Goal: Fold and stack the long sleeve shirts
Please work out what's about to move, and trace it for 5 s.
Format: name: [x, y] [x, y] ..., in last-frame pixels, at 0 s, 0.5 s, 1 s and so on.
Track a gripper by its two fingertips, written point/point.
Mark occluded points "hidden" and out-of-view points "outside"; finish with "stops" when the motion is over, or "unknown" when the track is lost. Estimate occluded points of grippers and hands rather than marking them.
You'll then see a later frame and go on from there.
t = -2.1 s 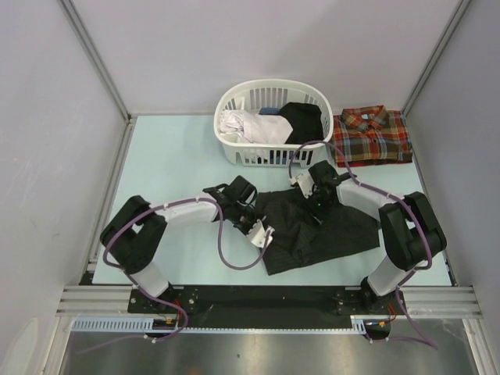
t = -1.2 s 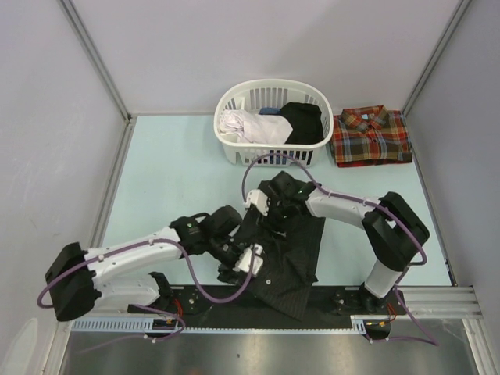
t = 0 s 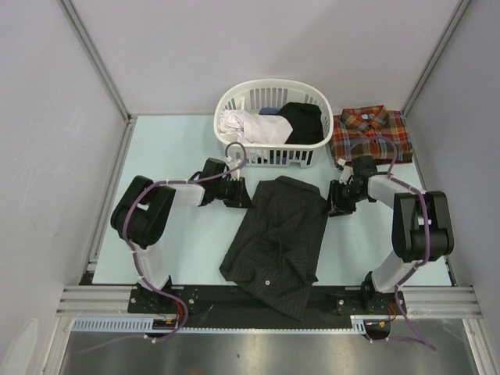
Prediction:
dark pinstriped shirt: [278, 246] [273, 239] [271, 235] [271, 235] [271, 235] [271, 233] [270, 230] [270, 230] [270, 230] [271, 228] [272, 224]
robot's left gripper: [252, 206]/[253, 206] [236, 208]/[236, 208] [229, 205]/[234, 211] [241, 236]/[246, 243] [251, 239]/[251, 239] [234, 230]/[234, 230] [236, 226]/[238, 227] [226, 220]/[235, 222] [231, 198]/[240, 197] [240, 191]/[240, 191] [228, 202]/[236, 200]
robot's right gripper: [323, 213]/[329, 215] [307, 196]/[307, 196] [317, 193]/[328, 190] [302, 253]/[305, 240] [294, 249]/[294, 246] [278, 229]/[278, 229] [292, 223]/[300, 210] [304, 221]/[318, 226] [305, 197]/[313, 201] [304, 185]/[304, 185] [317, 186]/[327, 192]

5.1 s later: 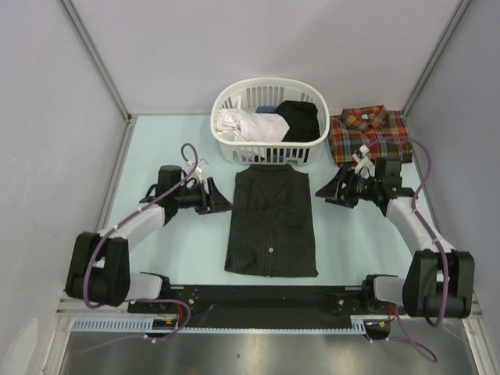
robot's left gripper: [226, 209]/[234, 207] [231, 254]/[239, 252] [229, 257]/[236, 255] [233, 259]/[239, 258] [225, 268]/[225, 268] [220, 244]/[234, 241] [226, 230]/[238, 231] [227, 227]/[238, 227] [229, 227]/[238, 227] [235, 227]/[237, 227] [236, 228]/[236, 228]
robot's right gripper: [316, 195]/[325, 200] [304, 250]/[312, 256] [307, 257]/[316, 263] [309, 259]/[311, 260] [315, 266]/[315, 266] [310, 240]/[325, 246] [304, 224]/[313, 227] [300, 222]/[307, 223] [302, 230]/[306, 231] [308, 228]/[308, 228] [316, 227]/[316, 227]

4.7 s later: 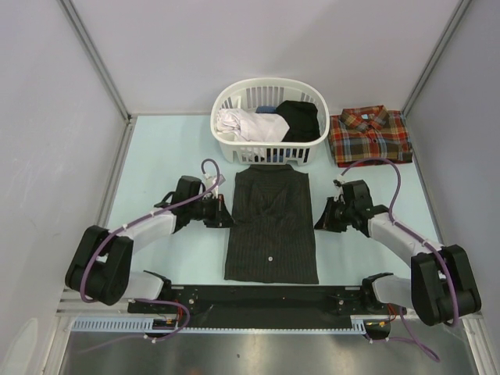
robot's left gripper: [236, 225]/[236, 225] [235, 231]/[235, 231] [235, 230]/[236, 230] [237, 224]/[237, 224] [226, 224]/[236, 224] [243, 257]/[254, 255] [250, 254]/[256, 258] [253, 270]/[266, 268] [267, 255]/[275, 261] [267, 244]/[274, 248] [250, 234]/[259, 234]
robot's right gripper: [315, 227]/[315, 227] [309, 223]/[313, 224] [304, 225]/[307, 226] [314, 222]/[314, 222] [311, 221]/[318, 223] [276, 248]/[291, 255] [270, 255]/[284, 260] [280, 252]/[296, 266] [284, 224]/[295, 235] [279, 221]/[290, 235] [271, 217]/[273, 219]

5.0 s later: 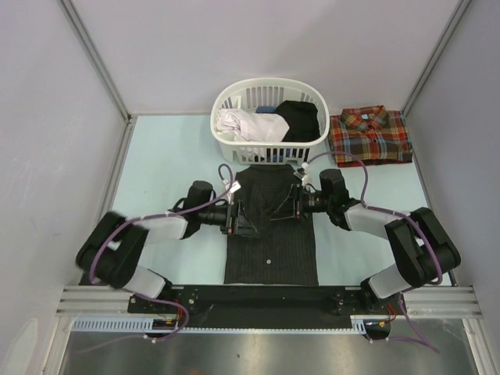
dark pinstriped shirt: [272, 227] [272, 227] [272, 227] [270, 228] [271, 245] [270, 237] [270, 237] [270, 237] [270, 235] [268, 230] [267, 220]
robot's left gripper: [250, 234]/[259, 234] [258, 249]/[258, 275] [256, 268]/[252, 283] [252, 279]/[252, 279] [256, 287]/[256, 287] [251, 217]/[250, 227] [234, 212]/[239, 222] [236, 219]/[242, 228] [234, 232]/[236, 235] [233, 218]/[233, 218] [231, 197]/[231, 197]
robot's right gripper: [271, 217]/[273, 219] [275, 227]/[276, 227] [275, 226]/[275, 226] [272, 226]/[272, 227] [275, 194]/[282, 190] [293, 182]/[301, 181] [304, 217]/[311, 215] [310, 231]/[317, 225] [311, 239]/[311, 239] [309, 220]/[309, 220] [304, 197]/[304, 197]

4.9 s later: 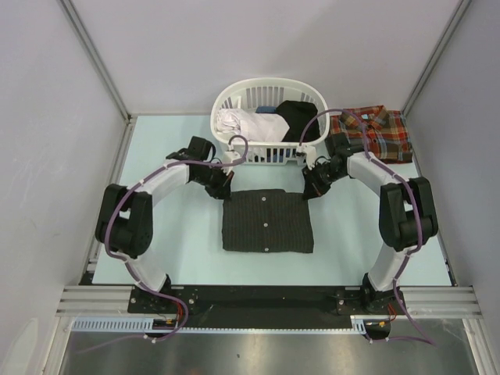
robot's left gripper: [231, 198]/[231, 198] [232, 191]/[232, 191] [231, 186]/[232, 187] [197, 154]/[217, 169] [242, 234]/[252, 239] [233, 231]/[243, 225] [243, 199]/[250, 201] [231, 203]/[238, 196] [169, 183]/[183, 177] [170, 194]/[184, 189] [169, 195]/[185, 192]
robot's right gripper: [304, 198]/[304, 198] [303, 192]/[303, 192] [302, 187]/[302, 187] [305, 168]/[324, 157] [283, 216]/[291, 221] [281, 220]/[286, 230] [278, 185]/[280, 187] [283, 192]/[286, 194] [242, 229]/[246, 223] [234, 257]/[237, 245] [225, 247]/[229, 234]

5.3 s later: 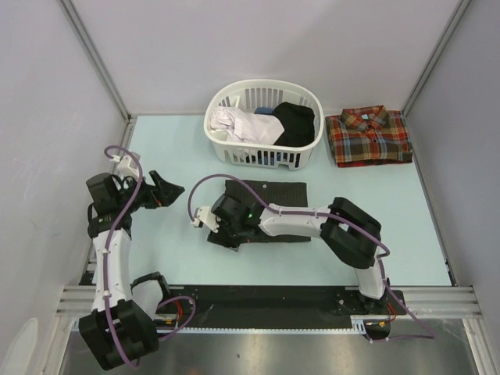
dark pinstriped shirt: [266, 213] [274, 237] [278, 249] [280, 250] [271, 242] [213, 207] [193, 210] [240, 227] [255, 225] [270, 223] [273, 221]
robot's left gripper: [165, 189]/[183, 188] [175, 191]/[190, 191] [223, 235]/[233, 233] [245, 241]/[252, 238] [250, 237]/[250, 237] [203, 195]/[203, 195] [186, 195]/[186, 195] [268, 229]/[268, 229] [258, 207]/[280, 215] [215, 196]/[232, 198] [221, 197]/[232, 197]
robot's right gripper: [226, 247]/[229, 234] [274, 282]/[274, 282] [303, 282]/[296, 266] [298, 263]/[297, 248] [295, 252]/[297, 239] [295, 236]/[300, 227] [289, 227]/[296, 223] [305, 214]/[315, 224] [302, 215]/[313, 226] [301, 220]/[301, 220] [316, 204]/[330, 212]

